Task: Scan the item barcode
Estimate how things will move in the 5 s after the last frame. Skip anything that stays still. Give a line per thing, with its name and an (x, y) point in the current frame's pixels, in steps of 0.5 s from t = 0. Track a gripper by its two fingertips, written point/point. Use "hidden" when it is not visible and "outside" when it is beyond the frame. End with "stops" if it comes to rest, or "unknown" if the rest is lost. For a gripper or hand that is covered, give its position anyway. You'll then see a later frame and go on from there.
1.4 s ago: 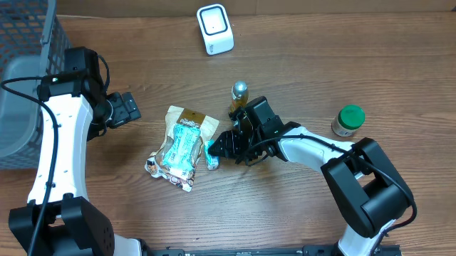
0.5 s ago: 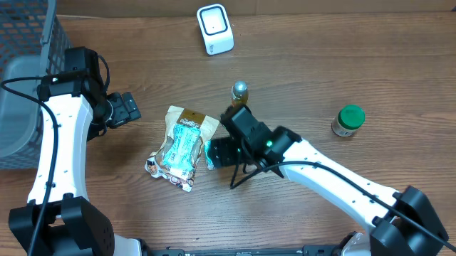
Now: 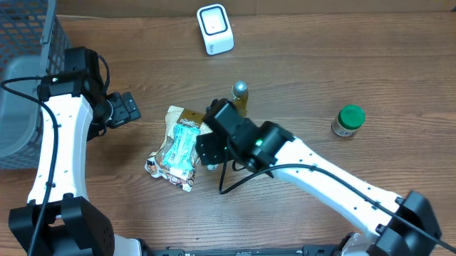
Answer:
robot's right gripper: (199, 151)/(226, 143) (197, 155)/(225, 146) (196, 152)/(221, 144) (202, 155)/(220, 149) (203, 159)/(219, 154) (207, 160)/(215, 157) (203, 159)/(216, 155) (202, 150)/(212, 147) (207, 150)/(212, 148) (214, 144)/(217, 143) (205, 145)/(227, 139)

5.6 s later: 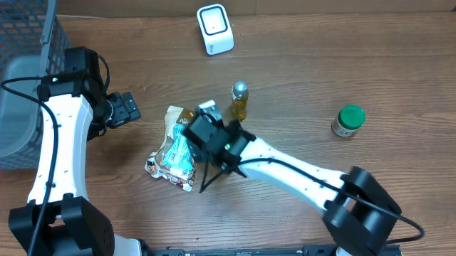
yellow bottle with silver cap: (239, 100) hidden (239, 100) (239, 100) (239, 100) (239, 100) (240, 100) (251, 104) (263, 115) (266, 127) (263, 129)
robot's right gripper: (197, 141)/(227, 128) (204, 97)/(240, 85) (217, 96)/(252, 86) (218, 96)/(251, 86) (227, 97)/(259, 89) (231, 99)/(255, 93) (236, 97)/(246, 95) (256, 85)/(264, 86) (277, 109)/(283, 112) (276, 114)/(280, 116) (275, 116)/(277, 117)

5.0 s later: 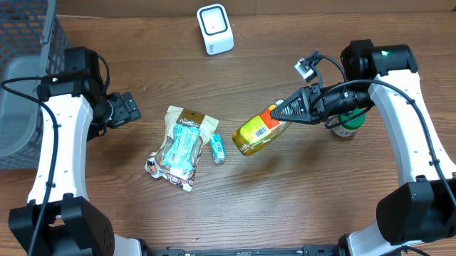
yellow bottle with silver cap: (263, 129) (252, 136) (255, 134) (265, 124) (265, 114) (256, 108) (254, 80) (252, 50) hidden hidden hidden
robot's right gripper: (275, 116)/(277, 117) (263, 123)/(265, 123) (263, 122)/(265, 122) (272, 109)/(278, 107) (264, 108)/(273, 106) (253, 94)/(263, 92) (253, 90)/(264, 87) (252, 42)/(263, 36) (229, 30)/(238, 23) (219, 27)/(226, 20) (217, 22)/(223, 14)

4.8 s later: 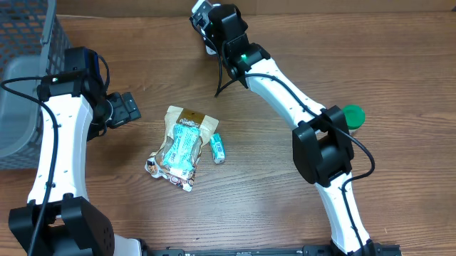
yellow bottle with silver cap: hidden (218, 16) (217, 14) (217, 14) (216, 15) (216, 16) hidden hidden (314, 76) (340, 82) (367, 89)
robot's right gripper: (218, 23)/(224, 15) (214, 19)/(220, 12) (212, 21)/(218, 14) (212, 25)/(217, 17) (211, 27)/(217, 19) (212, 26)/(217, 18) (216, 24)/(223, 16) (262, 53)/(272, 49) (334, 65)/(345, 65) (369, 72)/(379, 75) (376, 76)/(387, 81)

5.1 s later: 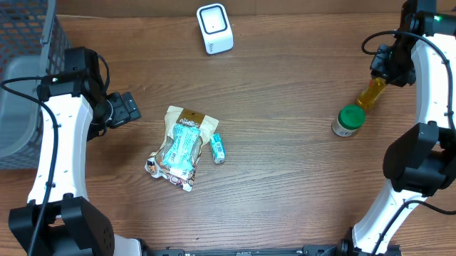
robot's right gripper: (376, 77)/(388, 81) (376, 78)/(388, 83) (371, 80)/(384, 86) (363, 80)/(389, 91) (364, 45)/(399, 60) (298, 65)/(325, 73) (257, 115)/(279, 116) (254, 135)/(258, 135) (254, 136)/(254, 136) (231, 140)/(232, 140) (221, 140)/(229, 137)

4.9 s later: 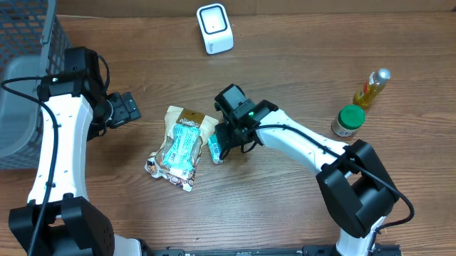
small teal packet: (215, 148) (216, 148) (218, 148) (218, 148) hidden hidden (221, 147) (237, 135) (246, 128) stops
robot's right gripper: (222, 140)/(229, 138) (215, 132)/(227, 128) (214, 133)/(229, 127) (208, 143)/(223, 136) (211, 152)/(226, 146) (215, 154)/(225, 148) (226, 142)/(229, 141) (254, 126)/(259, 124) (253, 127)/(262, 125) (244, 128)/(263, 124) (239, 130)/(258, 126)

